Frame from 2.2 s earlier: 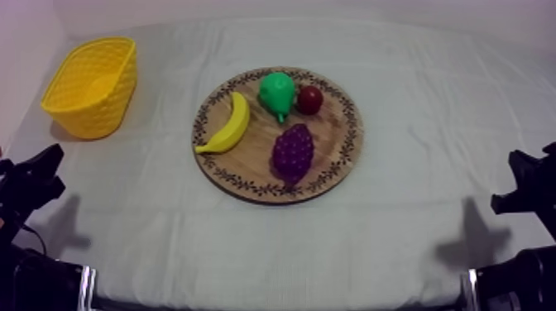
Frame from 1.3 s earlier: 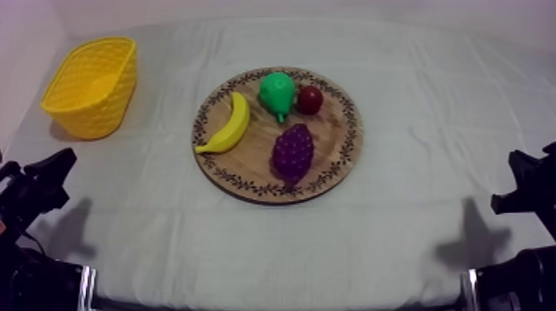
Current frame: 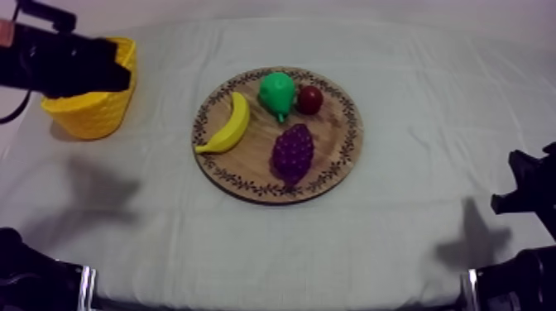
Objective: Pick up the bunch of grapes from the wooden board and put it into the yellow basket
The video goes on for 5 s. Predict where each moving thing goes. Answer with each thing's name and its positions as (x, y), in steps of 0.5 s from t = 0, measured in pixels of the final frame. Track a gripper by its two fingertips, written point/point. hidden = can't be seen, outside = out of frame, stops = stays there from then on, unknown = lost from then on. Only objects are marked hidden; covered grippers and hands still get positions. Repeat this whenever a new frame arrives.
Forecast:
purple bunch of grapes: (293, 154) (293, 154) (293, 154) (293, 154) (293, 154) (293, 154) (293, 154) (293, 154) (296, 155) (298, 149) (292, 117)
robot's left gripper: (120, 89)/(120, 89) (200, 92)/(200, 92) (277, 114)/(277, 114) (287, 115)/(301, 119) (271, 111)/(323, 127) (260, 117)/(325, 137) (257, 134)/(315, 153) (258, 142)/(313, 160) (270, 146)/(310, 161) (271, 145)/(312, 161) (264, 108)/(309, 122)

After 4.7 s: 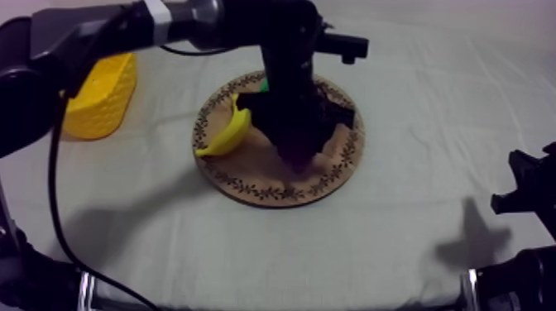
purple bunch of grapes: (298, 143) (285, 104) (257, 80) (205, 55) (138, 33) (87, 28) (77, 38) (80, 57) (88, 78) (94, 92) (94, 96)
robot's left gripper: (270, 133)/(312, 148) (256, 95)/(302, 108) (231, 79)/(277, 90) (182, 54)/(225, 59) (117, 38)/(155, 35) (66, 34)/(100, 26) (58, 43)/(91, 35) (66, 65)/(98, 59) (71, 80)/(103, 74) (68, 82)/(109, 74) (61, 67)/(105, 58)

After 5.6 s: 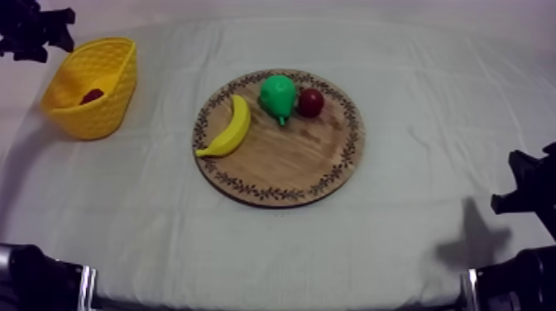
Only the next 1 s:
robot's left gripper: (42, 60)/(72, 51) (42, 73)/(50, 71) (47, 116)/(47, 116)

